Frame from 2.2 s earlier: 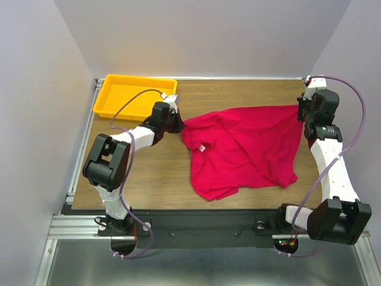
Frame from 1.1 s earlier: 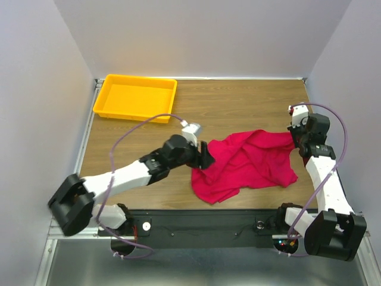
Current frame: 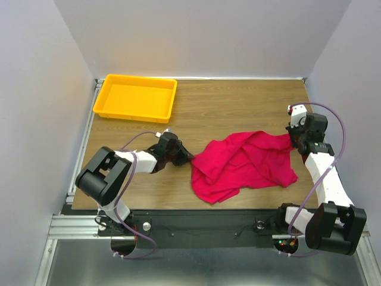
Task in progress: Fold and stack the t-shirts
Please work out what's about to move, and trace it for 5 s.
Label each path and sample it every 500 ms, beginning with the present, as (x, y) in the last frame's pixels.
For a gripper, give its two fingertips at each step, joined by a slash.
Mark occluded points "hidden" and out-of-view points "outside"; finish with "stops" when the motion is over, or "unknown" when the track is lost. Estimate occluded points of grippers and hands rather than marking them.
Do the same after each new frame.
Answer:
red t-shirt: (243, 164) (243, 162) (239, 153) (237, 145) (240, 135) (245, 124) (244, 125) (243, 113) (243, 98) (244, 108) (233, 143)
robot's left gripper: (192, 158)/(194, 157) (189, 137)/(189, 137) (186, 102)/(186, 102) (186, 89)/(186, 89) (187, 80)/(187, 80) (188, 79)/(188, 79) (190, 78)/(190, 78) (190, 75)/(190, 75) (146, 17)/(146, 17) (85, 10)/(85, 10) (166, 37)/(166, 37)
robot's right gripper: (295, 136)/(295, 136) (296, 127)/(296, 127) (295, 107)/(295, 107) (292, 106)/(292, 106) (300, 80)/(300, 80) (306, 54)/(306, 54) (303, 63)/(303, 63) (298, 52)/(298, 52) outside outside (320, 81)/(320, 81)

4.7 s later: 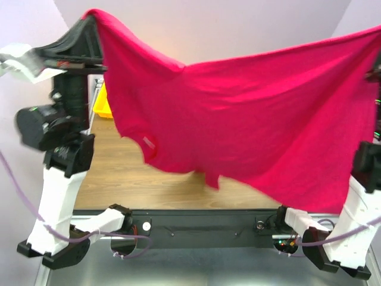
red t-shirt: (244, 112) (225, 163) (227, 153) (229, 145) (229, 146) (230, 146) (230, 146) (230, 146) (230, 146) stops
robot's left gripper: (97, 12)/(97, 12) (189, 72)/(189, 72) (190, 75)/(190, 75) (183, 71)/(183, 71) (188, 73)/(188, 73) (186, 72)/(186, 72) (187, 78)/(187, 78) (182, 79)/(182, 79) (177, 81)/(177, 81) (177, 86)/(177, 86) (177, 89)/(177, 89)
robot's right gripper: outside (300, 107)/(300, 107) (289, 105)/(289, 105) (296, 101)/(296, 101) (293, 101)/(293, 101) (299, 100)/(299, 100) (299, 105)/(299, 105) (299, 105)/(299, 105) (298, 105)/(298, 105) (296, 111)/(296, 111) (299, 110)/(299, 110)

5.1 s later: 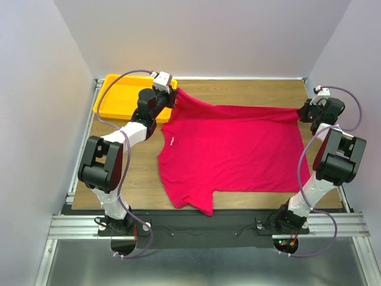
robot's left gripper: (176, 90)/(176, 90) (175, 95)/(175, 95) (173, 99)/(173, 99) (172, 103)/(172, 103) (173, 106)/(173, 106) (175, 110)/(175, 110) (178, 114)/(178, 114) (181, 118)/(181, 118) (184, 120)/(184, 120) stops
robot's right gripper: (299, 110)/(299, 110) (295, 116)/(295, 116) (298, 116)/(298, 116) (298, 116)/(298, 116) (298, 116)/(298, 116) (297, 118)/(298, 117) (293, 117)/(310, 114) (296, 114)/(308, 117) (292, 119)/(300, 125) (295, 127)/(300, 130) (298, 127)/(303, 130)

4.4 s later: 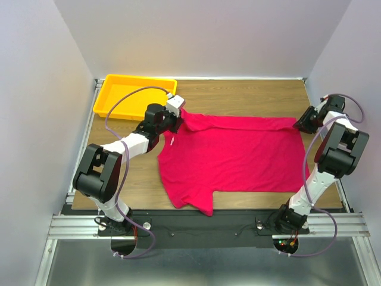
robot's left gripper: (184, 120)/(184, 120) (184, 120)/(184, 120) (184, 120)/(184, 120) (183, 121)/(183, 121) (183, 121)/(183, 121) (183, 122)/(183, 122) (183, 122)/(183, 122) (183, 122)/(183, 122) (184, 123)/(184, 123) (171, 109)/(184, 116) (166, 129)/(179, 129)
robot's right gripper: (294, 126)/(298, 129) (297, 129)/(302, 132) (295, 121)/(300, 125) (296, 124)/(296, 124) (299, 120)/(299, 120) (295, 125)/(295, 125) (303, 125)/(303, 125) (300, 123)/(307, 124) (293, 119)/(302, 121) (284, 124)/(293, 125) (277, 132)/(285, 132)

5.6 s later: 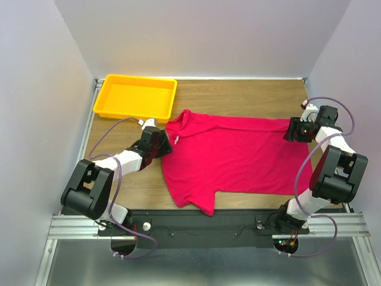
red t-shirt: (235, 156) (235, 156) (233, 164) stops
robot's left gripper: (161, 150)/(172, 147) (167, 157)/(167, 157) (167, 173)/(167, 173) (158, 145)/(169, 141) (162, 126)/(171, 130) (159, 127)/(164, 128) (161, 113)/(165, 113) (160, 110)/(169, 113) (161, 123)/(170, 128) (167, 131)/(175, 136) (169, 126)/(169, 126)
robot's right gripper: (284, 137)/(294, 138) (294, 142)/(305, 143) (293, 143)/(304, 144) (284, 140)/(293, 141) (275, 140)/(283, 140) stops

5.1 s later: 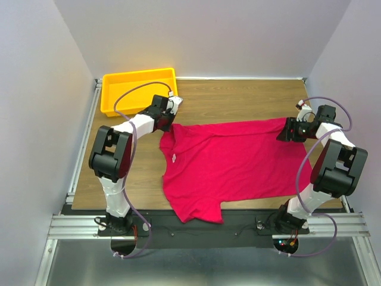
robot's left gripper: (168, 127)/(168, 127) (160, 122)/(164, 124) (152, 126)/(156, 126) (158, 129)/(161, 129) (160, 131)/(163, 131) (163, 137)/(166, 137) (166, 134)/(168, 134) (165, 134)/(167, 134) (165, 132)/(167, 132) stops
robot's right gripper: (277, 138)/(285, 138) (275, 139)/(283, 138) (221, 145)/(217, 131) (195, 135)/(191, 123) (189, 135)/(187, 129) (191, 136)/(191, 135) (190, 131)/(190, 131) (195, 137)/(195, 137) (201, 149)/(201, 149) (205, 150)/(205, 150) (210, 149)/(210, 149)

